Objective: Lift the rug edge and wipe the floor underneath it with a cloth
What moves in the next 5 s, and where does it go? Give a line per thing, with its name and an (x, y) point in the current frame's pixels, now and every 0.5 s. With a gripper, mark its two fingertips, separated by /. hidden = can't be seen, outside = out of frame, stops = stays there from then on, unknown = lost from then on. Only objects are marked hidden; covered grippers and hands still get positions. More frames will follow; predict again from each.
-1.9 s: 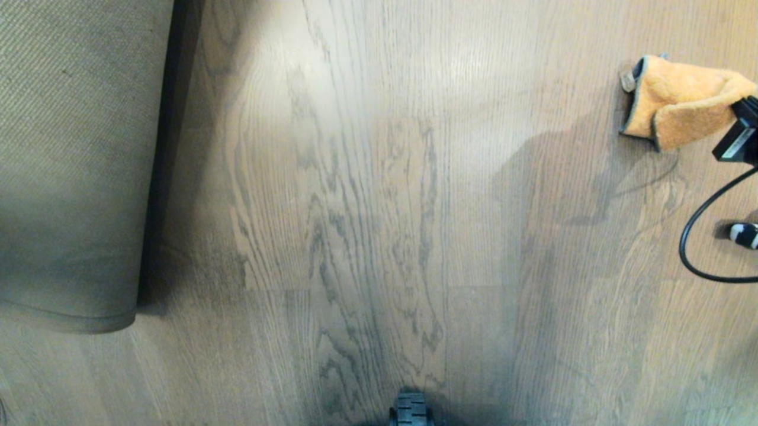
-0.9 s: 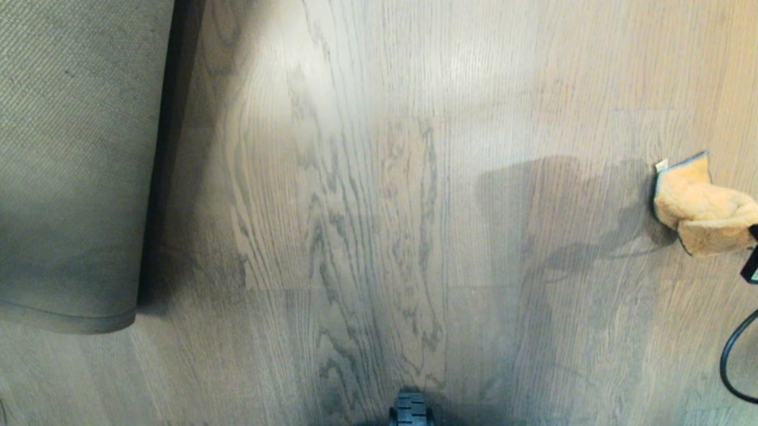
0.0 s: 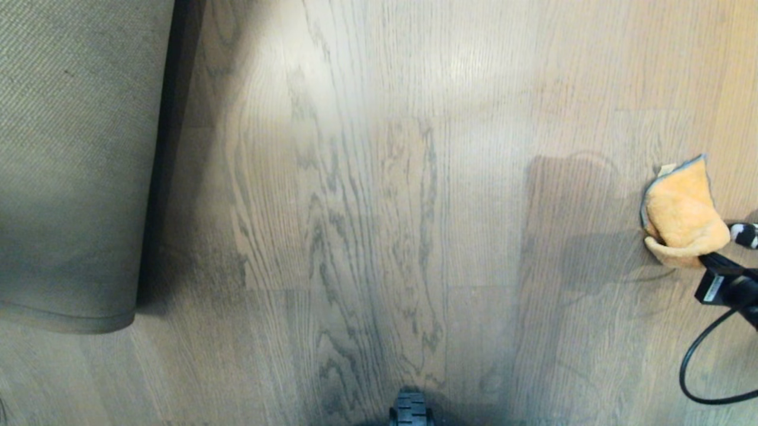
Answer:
robot's right gripper: (709, 255)/(710, 255) (699, 257)/(712, 258) (685, 254)/(734, 258) (684, 251)/(749, 256) (687, 277)/outside (690, 274)/outside (700, 273)/(743, 272) (714, 279)/(715, 279) (748, 346)/(750, 346) outside outside

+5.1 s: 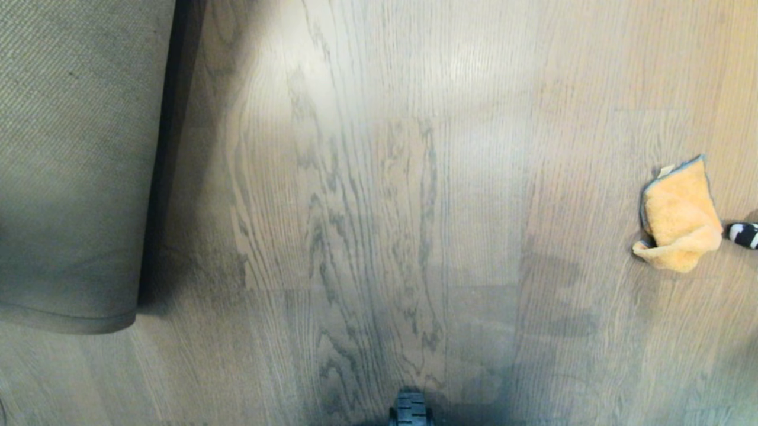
light gray rug: (77, 160) (77, 160) (77, 160) (77, 160) (77, 160) (77, 160) (79, 160) (83, 159) (96, 157) (138, 157) (179, 157)
robot's left gripper: outside outside outside outside outside outside outside outside outside outside outside/(16, 260)

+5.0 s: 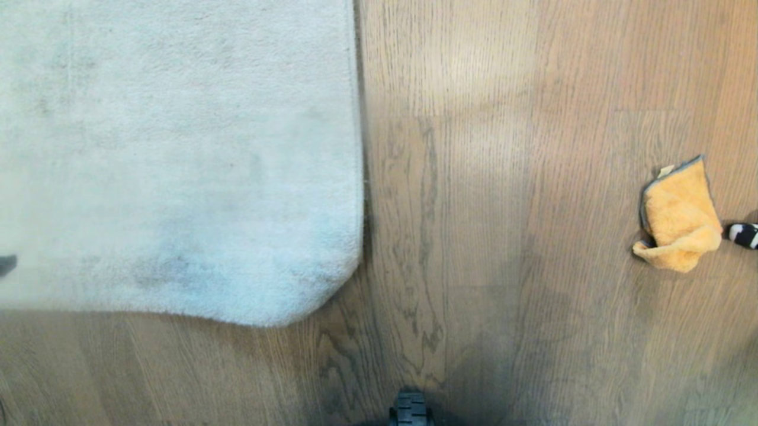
robot's left gripper: outside/(16, 260) (12, 273)/(57, 286) (49, 278)/(51, 279) (84, 273)/(85, 273) (181, 299)/(182, 299) (236, 378)/(237, 379) (254, 367)/(255, 368) (283, 323)/(284, 324) (311, 315)/(311, 315) (295, 302)/(296, 303) (290, 293)/(291, 294)

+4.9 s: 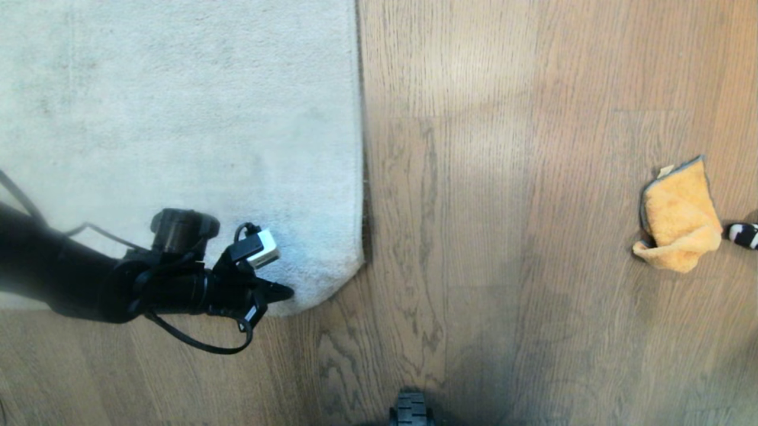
robot's left gripper: (290, 294)/(291, 295) (288, 290)/(288, 291) (291, 272)/(291, 273) (295, 306)/(296, 307) (273, 376)/(273, 377) (255, 402)/(255, 403) (225, 404)/(225, 406) (227, 381)/(228, 383) (214, 374)/(215, 375) (250, 327)/(252, 328) (292, 291)/(293, 292)

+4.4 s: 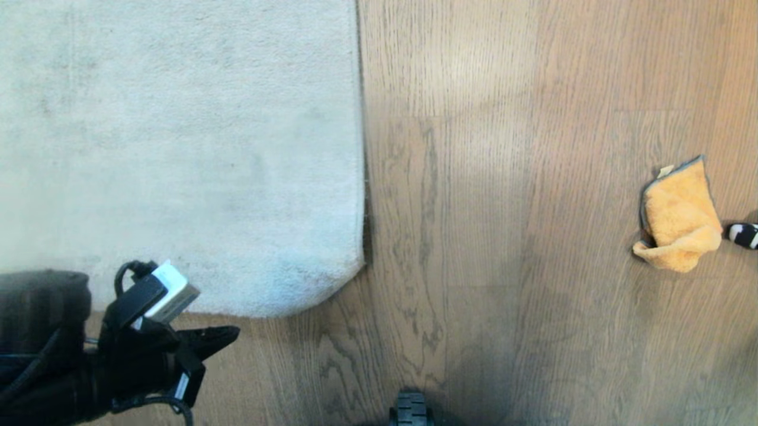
robot's left gripper: (238, 334)/(239, 335) (286, 297)/(287, 298) (315, 280)/(317, 280) (323, 263)/(350, 267) (327, 256)/(372, 262) (320, 260)/(372, 270) (302, 293)/(358, 314) (293, 298)/(345, 336) (285, 301)/(332, 345) (281, 272)/(323, 320) (299, 262)/(338, 308)

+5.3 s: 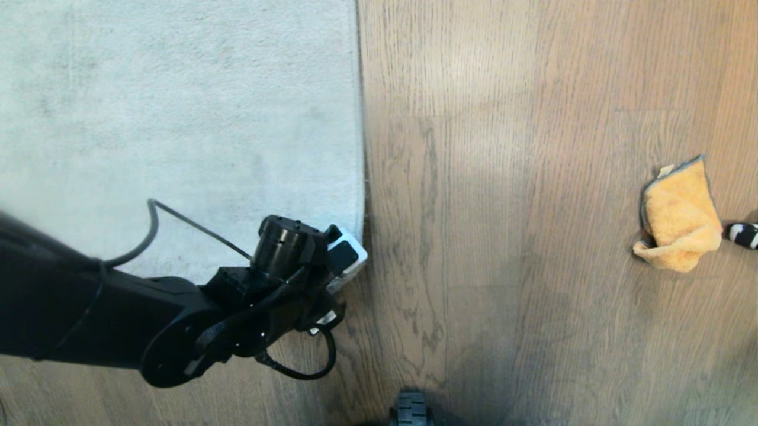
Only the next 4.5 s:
robot's left gripper: (309, 259)/(346, 307) (318, 248)/(351, 297) (327, 231)/(358, 279) (331, 242)/(350, 271) (295, 236)/(311, 256) (193, 232)/(217, 250) (120, 290)/(145, 299) (129, 334)/(130, 334) (166, 326)/(168, 327) (233, 306)/(234, 307)

